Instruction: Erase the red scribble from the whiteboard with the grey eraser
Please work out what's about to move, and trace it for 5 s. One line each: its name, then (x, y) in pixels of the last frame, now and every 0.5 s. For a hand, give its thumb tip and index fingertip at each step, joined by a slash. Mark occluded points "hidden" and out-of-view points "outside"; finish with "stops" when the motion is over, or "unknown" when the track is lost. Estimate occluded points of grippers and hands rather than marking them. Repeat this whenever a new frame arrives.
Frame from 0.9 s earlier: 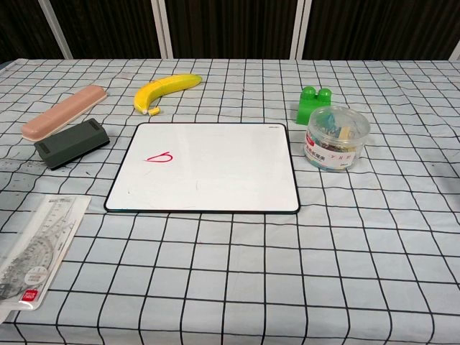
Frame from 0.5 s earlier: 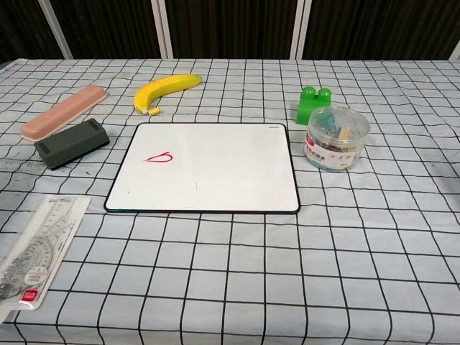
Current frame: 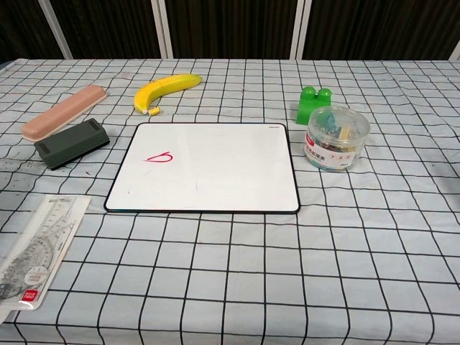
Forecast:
grey eraser: (72, 144) (72, 144) (72, 144) (72, 144) (72, 144) (72, 144) (73, 144) (68, 141) (81, 124) (110, 108) (127, 116)
left robot hand: outside outside outside (39, 136)/(34, 81) (79, 151)/(75, 89) (78, 161)/(69, 110) (80, 161)/(76, 123) (73, 155)/(71, 122) (85, 135)/(85, 105) (111, 118)/(118, 88) (127, 125)/(139, 97)

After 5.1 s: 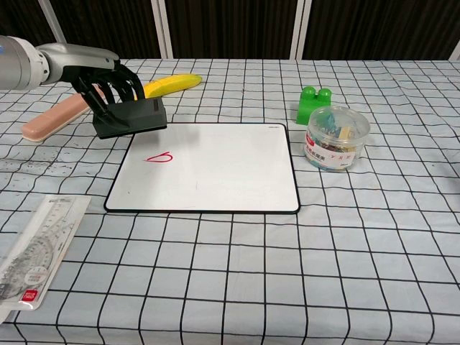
grey eraser: (130, 118) (150, 130) (157, 137) (164, 143) (166, 153) (160, 147) (147, 116) (93, 116) (37, 152) (21, 160) (21, 161)
left robot hand: (129, 127)/(142, 99) (147, 139)/(162, 113) (154, 147)/(169, 121) (160, 153)/(176, 127) (163, 168)/(182, 137) (157, 161)/(176, 132) (144, 129)/(158, 99) (89, 129)/(109, 98) (27, 167)/(53, 134) (14, 172)/(49, 133) (2, 146)/(38, 92)

